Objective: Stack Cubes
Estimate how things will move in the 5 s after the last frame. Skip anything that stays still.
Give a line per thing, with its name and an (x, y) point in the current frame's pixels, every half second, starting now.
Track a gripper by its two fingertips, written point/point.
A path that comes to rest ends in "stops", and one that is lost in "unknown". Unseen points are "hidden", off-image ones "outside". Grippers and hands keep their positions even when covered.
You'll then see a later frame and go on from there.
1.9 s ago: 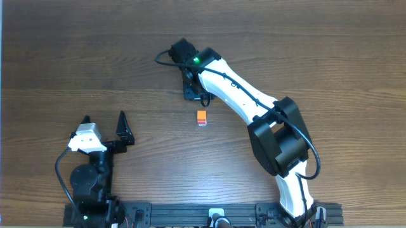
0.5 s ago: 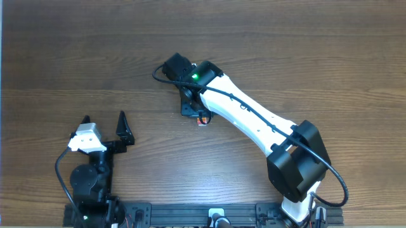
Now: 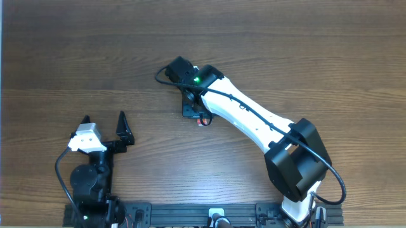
robot's right gripper: (200, 112)/(204, 112) (199, 111)/(204, 111) (200, 110)/(205, 110) (200, 110)/(205, 110) (200, 110)/(205, 110) (199, 111)/(208, 111) (189, 112)/(218, 111) (194, 72)/(227, 72) (192, 86)/(219, 84) (192, 89)/(213, 87) (198, 88)/(206, 88)

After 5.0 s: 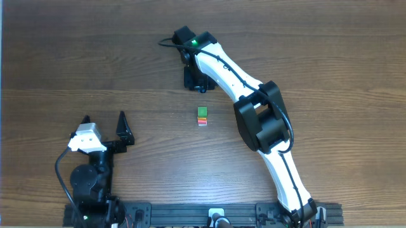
blue cube: (202, 86) (202, 86) hidden hidden hidden hidden hidden hidden (202, 110) stops
robot's right gripper: (198, 88)/(206, 88) (201, 89)/(204, 89) (204, 76)/(208, 76) (204, 101)/(207, 100) (203, 110)/(206, 110) (201, 110)/(205, 110) (200, 110)/(204, 110) (201, 112)/(205, 111) (187, 113)/(218, 112) (212, 79)/(243, 80) (274, 54)/(308, 58)

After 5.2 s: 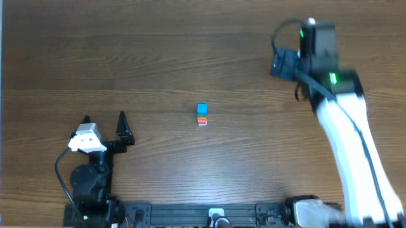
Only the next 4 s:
robot's right gripper: (279, 59)/(314, 64) (292, 93)/(326, 100) (290, 105)/(325, 108) (280, 112)/(314, 112) (279, 115)/(311, 115) stops

